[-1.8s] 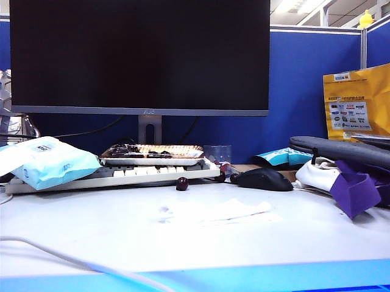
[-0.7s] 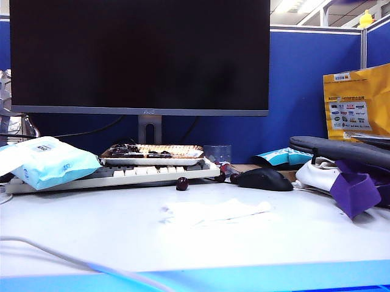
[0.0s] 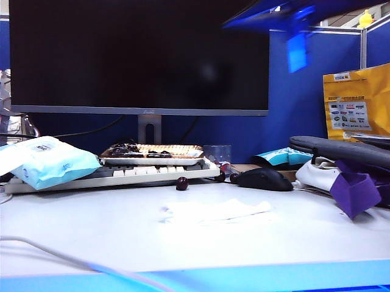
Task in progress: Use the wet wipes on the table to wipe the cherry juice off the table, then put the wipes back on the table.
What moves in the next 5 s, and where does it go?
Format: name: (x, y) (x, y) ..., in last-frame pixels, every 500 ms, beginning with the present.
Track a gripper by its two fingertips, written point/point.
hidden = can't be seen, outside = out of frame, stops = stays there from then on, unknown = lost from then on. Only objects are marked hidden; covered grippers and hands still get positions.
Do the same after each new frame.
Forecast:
white wet wipe: (219, 214) (219, 214) (219, 214) (226, 211) (236, 208) (234, 207) (216, 209) (217, 209) (237, 205) (201, 209) (167, 215)
robot's right gripper: (237, 13)/(238, 17) (229, 134)/(232, 134) (218, 177)/(244, 184) (214, 202)/(238, 208) (243, 211)/(246, 210) (223, 207)/(225, 207) (234, 208)/(242, 209) (206, 185)/(231, 189) (233, 212)/(236, 212) (211, 208)/(213, 209) (165, 179)/(190, 191)

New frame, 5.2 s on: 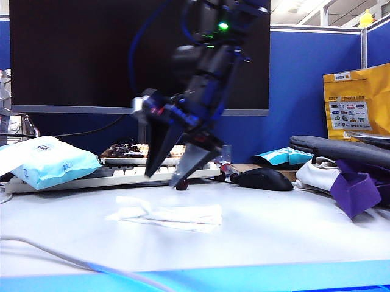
white wet wipe: (167, 215) (173, 214) (220, 201) (167, 209) (165, 197) (173, 195) (161, 200) (134, 212) (217, 188) (247, 190) (224, 189)
dark red cherry: (182, 184) (182, 184) (182, 184) (182, 184) hidden hidden hidden (182, 184) hidden (210, 181) hidden
robot's right gripper: (145, 171)/(171, 184) (157, 214)/(181, 213) (224, 207)/(225, 206) (164, 214)/(166, 214) (171, 201)/(173, 201) (114, 211)/(116, 211) (188, 197)/(190, 197) (139, 221)/(142, 221) (220, 195)/(221, 194) (286, 200)/(288, 199) (195, 200)/(197, 201)

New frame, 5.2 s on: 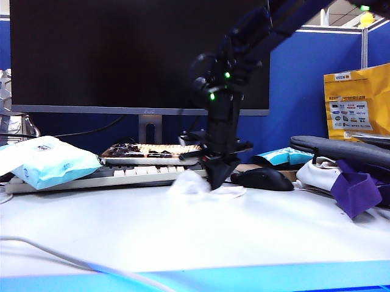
white wet wipe: (207, 187) (198, 186) (179, 185) (166, 186) (158, 187) (201, 185) (188, 187) (183, 193) (189, 192) (190, 194) (209, 198)
robot's right gripper: (211, 192)/(213, 192) (187, 190)/(189, 190) (208, 184)/(210, 183) (202, 185)/(203, 184) (163, 191)/(165, 191) (203, 188)/(204, 187) (214, 191)/(216, 189) (175, 198)/(177, 199) (210, 194)/(211, 194) (161, 200)/(163, 201) (196, 212)/(198, 211)

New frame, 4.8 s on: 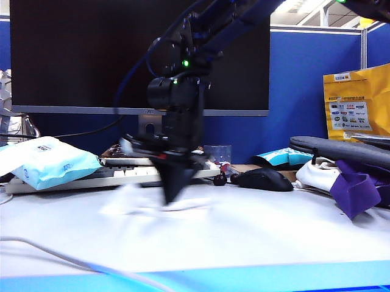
white wet wipe: (155, 204) (258, 193) (196, 204) (250, 195) (208, 200) (232, 190) (238, 74) (247, 25) (236, 4) (191, 84) (168, 164)
robot's right gripper: (164, 215)/(166, 215) (279, 202)/(281, 201) (195, 209)/(197, 210) (252, 204)/(254, 203) (173, 212)/(175, 213) (236, 196)/(238, 195) (234, 63)/(236, 63) outside outside (197, 77)/(199, 77) (173, 153)/(175, 153)

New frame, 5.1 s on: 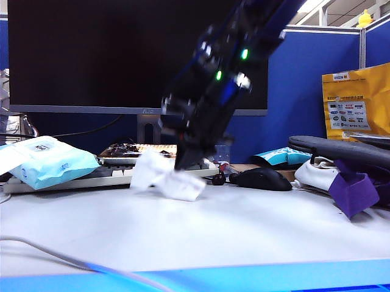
white wet wipe: (168, 178) (149, 195) (121, 203) (165, 194) (138, 195) (104, 195) (163, 191) (93, 208) (102, 202) (122, 194) (102, 196)
robot's right gripper: (173, 164)/(174, 164) (154, 194)/(156, 195) (144, 207)/(146, 207) (156, 199)/(158, 199) (155, 198)/(157, 197) (113, 193)/(115, 193) (172, 198)/(174, 197) (92, 220)/(94, 221) (163, 197)/(165, 197) (116, 206)/(118, 206) (93, 201)/(95, 202)

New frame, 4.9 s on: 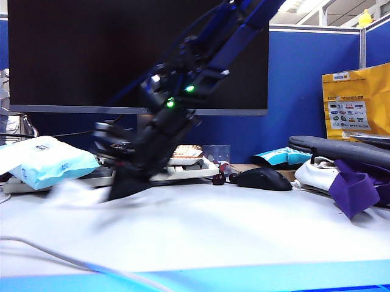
white wet wipe: (96, 198) (127, 191) (85, 203) (192, 188) (80, 207) (89, 199) (71, 205) (198, 197) (183, 207) (222, 202) (199, 217)
robot's right gripper: (108, 198)/(110, 199) (141, 197)/(143, 196) (79, 211)/(81, 211) (217, 195)/(219, 194) (92, 215)/(95, 216) (127, 196)/(129, 195) (72, 215)/(74, 215) (221, 202)/(223, 202) (193, 213)/(195, 214) (231, 211)/(233, 210) (185, 231)/(188, 232)

